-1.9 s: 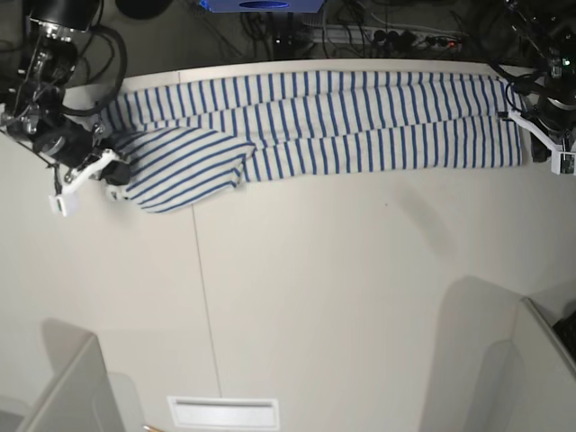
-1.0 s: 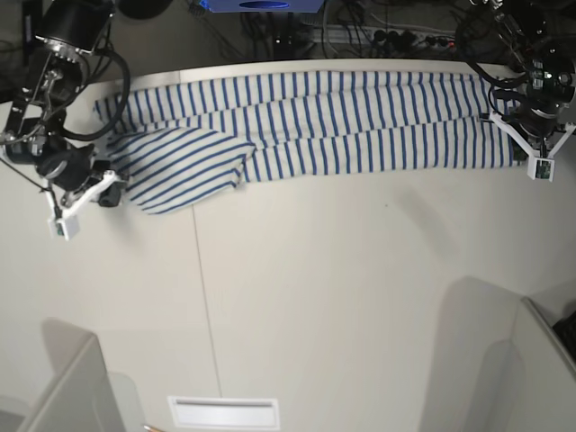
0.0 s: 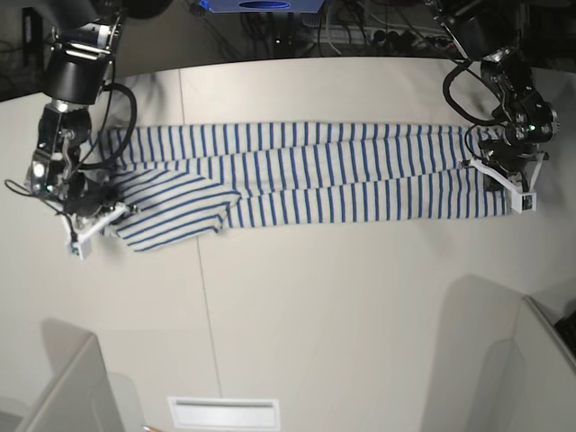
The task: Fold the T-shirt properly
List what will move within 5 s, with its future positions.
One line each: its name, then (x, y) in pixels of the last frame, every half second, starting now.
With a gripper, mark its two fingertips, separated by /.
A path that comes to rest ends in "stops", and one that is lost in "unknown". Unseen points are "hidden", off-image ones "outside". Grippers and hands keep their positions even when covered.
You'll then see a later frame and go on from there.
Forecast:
blue and white striped T-shirt: (290, 177) (290, 177) (290, 177) (290, 177) (293, 177) (298, 177) (275, 178) (266, 178) (263, 178) stops
robot's left gripper: (489, 190)/(488, 190) (528, 184)/(528, 184) (536, 154)/(502, 163) (507, 168)/(478, 173) (492, 175)/(490, 175) (491, 192)/(488, 192) (385, 183)/(381, 182) (346, 179)/(342, 177) (341, 187)/(338, 186) (332, 187)/(328, 185) (324, 183)/(320, 181)
robot's right gripper: (117, 225)/(117, 225) (131, 243)/(131, 243) (151, 221)/(151, 221) (157, 212)/(157, 212) (161, 203)/(161, 203) (145, 202)/(145, 202) stops

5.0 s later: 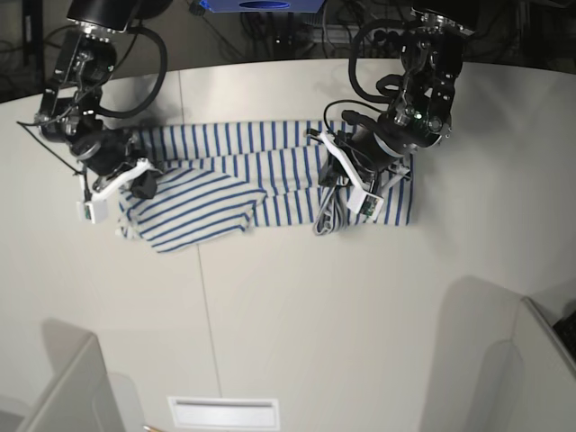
robot's left gripper: (324, 183)/(320, 181) (324, 180)/(320, 178) (324, 178)/(320, 176) (325, 175)/(321, 173) (326, 173)/(320, 171) (335, 187)/(301, 173) (366, 183)/(366, 183) (412, 220)/(412, 220) (399, 192)/(398, 192) (400, 198)/(400, 198) (527, 170)/(527, 170)
robot's right gripper: (147, 202)/(147, 202) (147, 202)/(147, 202) (147, 202)/(147, 202) (147, 202)/(147, 202) (147, 202)/(147, 202) (147, 202)/(147, 202) (150, 202)/(150, 202) (158, 210)/(158, 210) (155, 211)/(155, 211) (157, 209)/(157, 209) (122, 218)/(108, 208)

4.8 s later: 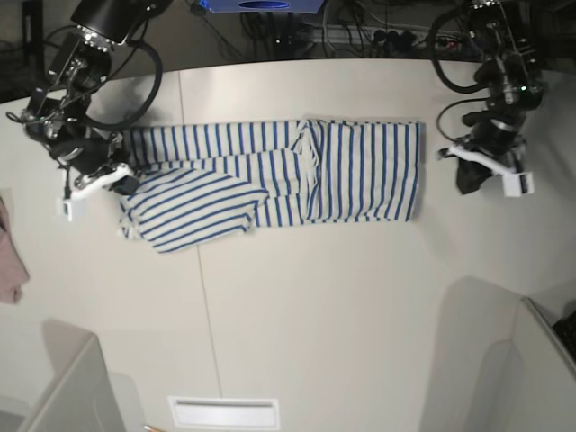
blue and white striped T-shirt: (263, 177) (262, 177) (261, 177) (263, 177) (267, 179) (267, 180) (294, 180) (304, 179) stops
robot's left gripper: (459, 193)/(459, 193) (553, 145)/(553, 145) (551, 145)/(551, 145) (552, 147)/(551, 147) (479, 159)/(479, 159) (428, 163)/(428, 163) (418, 164)/(418, 164) (381, 163)/(381, 163) (364, 156)/(364, 156) (418, 154)/(417, 154) (481, 143)/(481, 143)
robot's right gripper: (131, 198)/(131, 198) (114, 219)/(105, 198) (134, 202)/(119, 186) (174, 192)/(157, 182) (163, 186)/(161, 185) (162, 195)/(159, 194) (223, 213)/(219, 214) (291, 204)/(286, 205) (339, 197)/(334, 198) (336, 189)/(332, 190) (328, 181)/(324, 181)

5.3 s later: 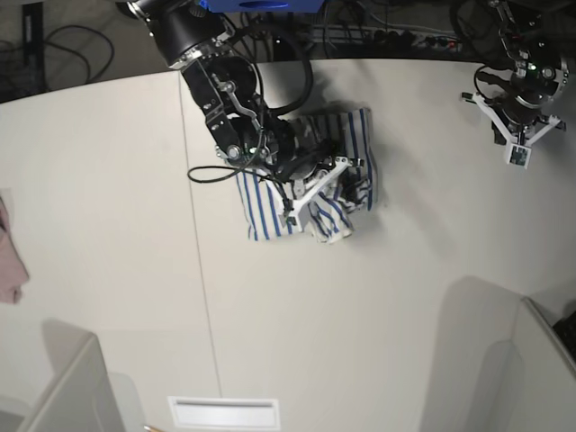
blue and white striped T-shirt: (304, 175) (311, 175) (313, 175) (313, 175) (313, 175) (312, 174) (305, 164) (297, 154) (293, 150) (291, 161) (281, 165)
robot's left gripper: (497, 141)/(496, 141) (508, 142)/(508, 142) (503, 150)/(503, 150) (443, 173)/(442, 173) (428, 178)/(395, 178) (395, 167)/(360, 168) (371, 155)/(368, 155) (357, 175)/(354, 171) (336, 195)/(336, 190) (301, 215)/(301, 210) (287, 210)/(288, 205)
robot's right gripper: (339, 181)/(325, 179) (381, 164)/(347, 165) (375, 177)/(356, 182) (242, 200)/(242, 200) (236, 187)/(236, 187) (233, 187)/(233, 187) (173, 188)/(173, 188) (154, 165)/(154, 165) (150, 137)/(150, 137) (153, 118)/(153, 118) (154, 118)/(154, 118)

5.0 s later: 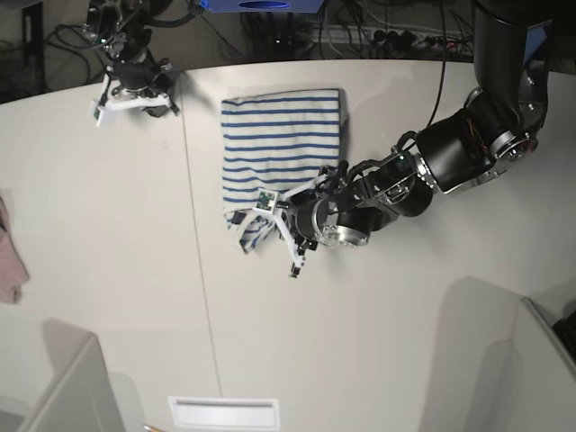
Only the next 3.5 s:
robot's left gripper: (287, 210)/(288, 205) (288, 215)/(289, 211) (276, 248)/(287, 213) (258, 298)/(260, 252) (384, 254)/(384, 254) (391, 75)/(390, 75) outside outside
robot's right gripper: (154, 118)/(154, 118) (154, 125)/(154, 125) (154, 128)/(154, 128) (152, 132)/(152, 132) (115, 163)/(115, 163) (122, 120)/(122, 120) outside outside

